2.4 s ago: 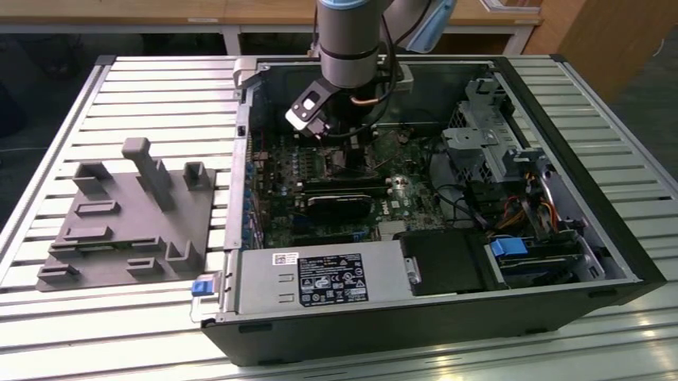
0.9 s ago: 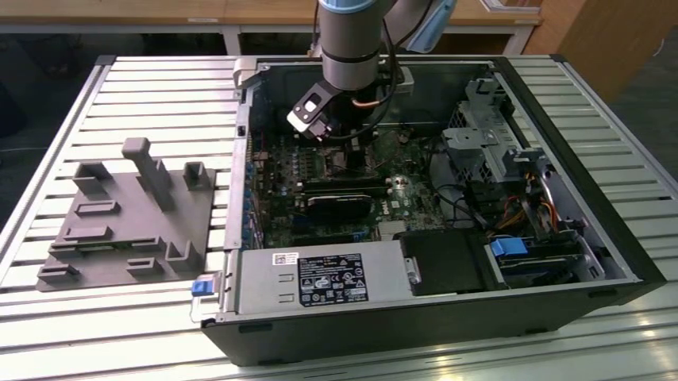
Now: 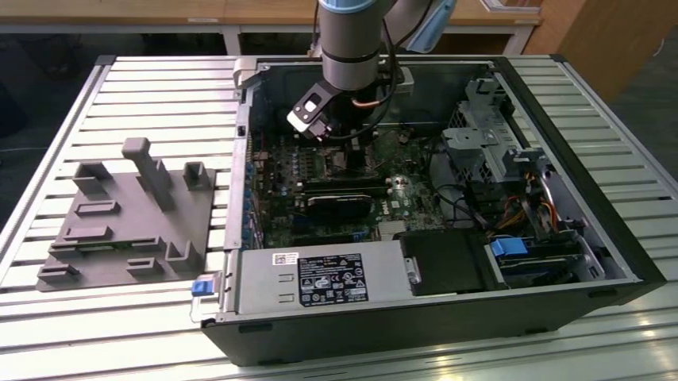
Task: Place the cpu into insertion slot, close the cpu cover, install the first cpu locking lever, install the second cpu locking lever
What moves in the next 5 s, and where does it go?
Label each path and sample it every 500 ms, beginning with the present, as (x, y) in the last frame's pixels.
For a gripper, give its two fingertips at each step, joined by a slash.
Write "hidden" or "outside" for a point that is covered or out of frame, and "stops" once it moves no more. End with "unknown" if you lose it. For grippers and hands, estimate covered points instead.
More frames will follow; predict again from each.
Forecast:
gripper: (359, 192)/(354, 171) (359, 193)/(354, 170) (359, 190)/(354, 168) (359, 187)/(354, 165) (359, 183)/(355, 168) (358, 178)/(357, 172) (357, 174)/(357, 173) stops

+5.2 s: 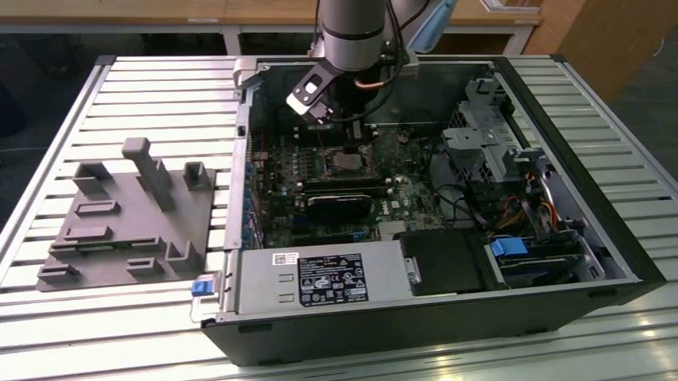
gripper: (358, 171)/(357, 171) (358, 170)/(358, 170) (358, 168)/(358, 168) (358, 167)/(358, 167) (358, 165)/(358, 165) (358, 164)/(358, 164) (358, 161)/(358, 160) (359, 157)/(359, 156) (361, 154)/(360, 154) (365, 154)/(365, 154) (366, 154)/(366, 154)

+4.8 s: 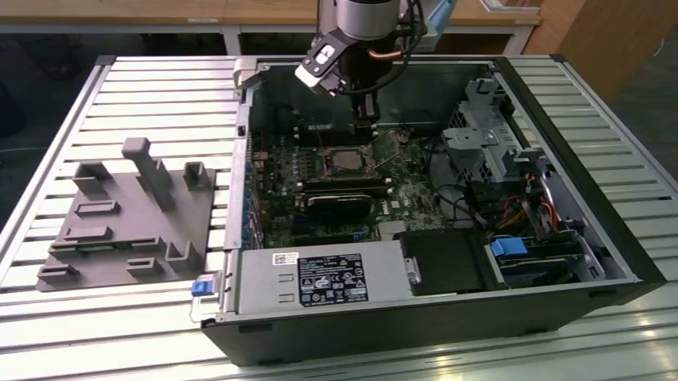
gripper: (366, 154)/(366, 154) (367, 154)/(366, 154) (367, 155)/(367, 154) (370, 155)/(370, 154) (380, 154)/(379, 153) (387, 153)/(387, 153) (393, 153)/(393, 152) (395, 153)/(395, 153) (400, 153)/(400, 153) stops

